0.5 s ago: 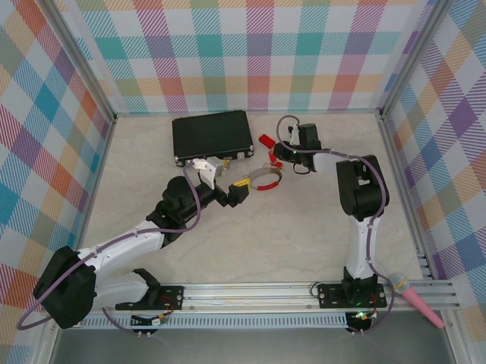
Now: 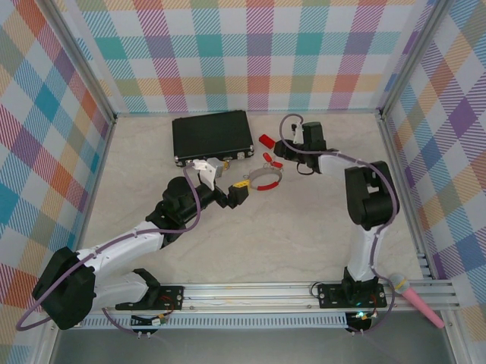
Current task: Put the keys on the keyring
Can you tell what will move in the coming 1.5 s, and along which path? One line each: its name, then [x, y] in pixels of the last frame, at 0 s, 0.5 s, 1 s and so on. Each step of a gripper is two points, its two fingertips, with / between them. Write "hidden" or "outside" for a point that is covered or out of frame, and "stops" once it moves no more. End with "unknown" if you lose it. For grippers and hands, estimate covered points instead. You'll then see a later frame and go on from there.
robot's left gripper: [227, 164]/[248, 180] [209, 166]/[234, 174] [151, 169]/[181, 163] [140, 190]/[166, 184]
robot's right gripper: [276, 148]/[284, 150] [290, 155]/[307, 156] [314, 166]/[342, 168] [324, 174]/[351, 175]

